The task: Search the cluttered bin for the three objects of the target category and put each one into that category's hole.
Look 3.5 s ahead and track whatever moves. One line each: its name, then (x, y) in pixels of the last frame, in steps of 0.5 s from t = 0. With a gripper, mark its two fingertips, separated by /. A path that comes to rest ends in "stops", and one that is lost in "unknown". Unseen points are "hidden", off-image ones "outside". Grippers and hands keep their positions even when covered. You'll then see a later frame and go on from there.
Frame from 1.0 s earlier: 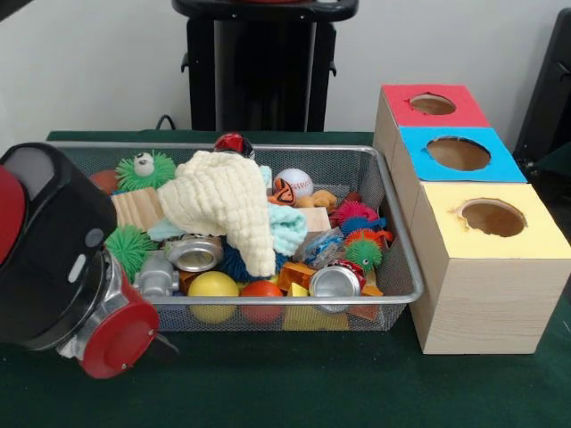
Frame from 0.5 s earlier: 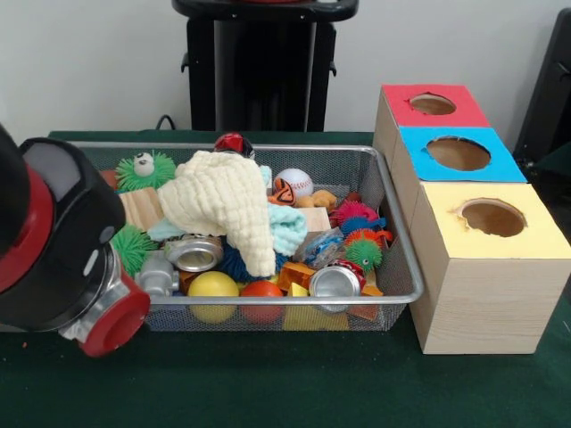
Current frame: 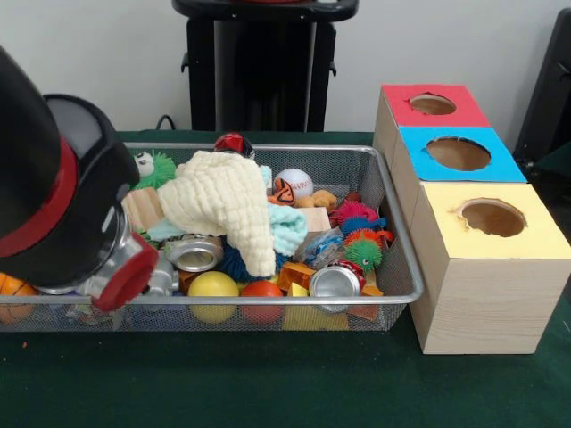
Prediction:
gripper: (131, 283)/(131, 283) (114, 239)/(114, 239) (252, 202)/(252, 202) (304, 221)/(304, 221) (259, 236)/(259, 236) (242, 239)/(242, 239) (271, 254)/(271, 254) (290, 266)/(290, 266)

